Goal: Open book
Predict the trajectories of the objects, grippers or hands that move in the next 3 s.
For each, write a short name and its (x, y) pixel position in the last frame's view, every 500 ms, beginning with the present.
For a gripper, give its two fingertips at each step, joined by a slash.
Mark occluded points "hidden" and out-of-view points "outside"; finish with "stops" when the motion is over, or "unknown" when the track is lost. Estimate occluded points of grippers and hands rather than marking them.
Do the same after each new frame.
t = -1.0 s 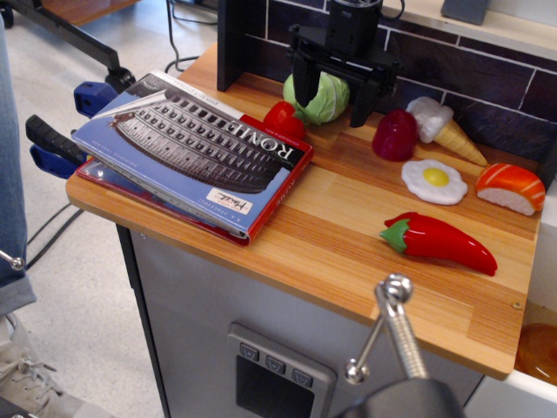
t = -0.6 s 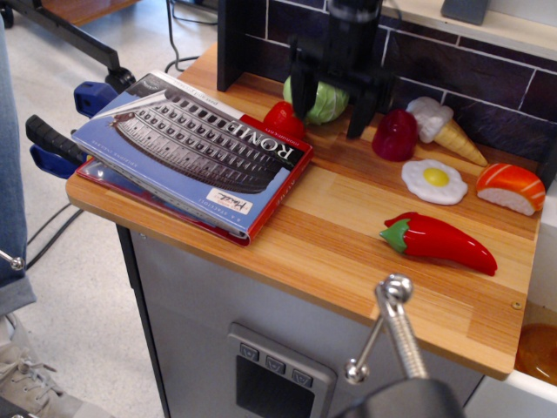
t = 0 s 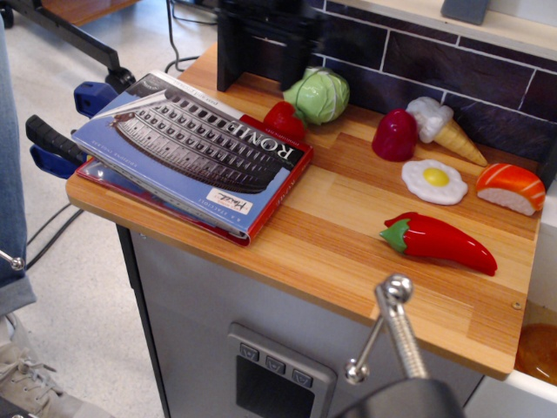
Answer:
blue and red Rome book: (193, 157) (193, 157) (193, 157) (193, 158) (192, 157) (205, 143) (218, 135)
black gripper: (231, 73)/(286, 91) (134, 53)/(176, 72) (112, 73)/(151, 96) (123, 93)/(165, 112) (122, 86)/(171, 104) outside outside

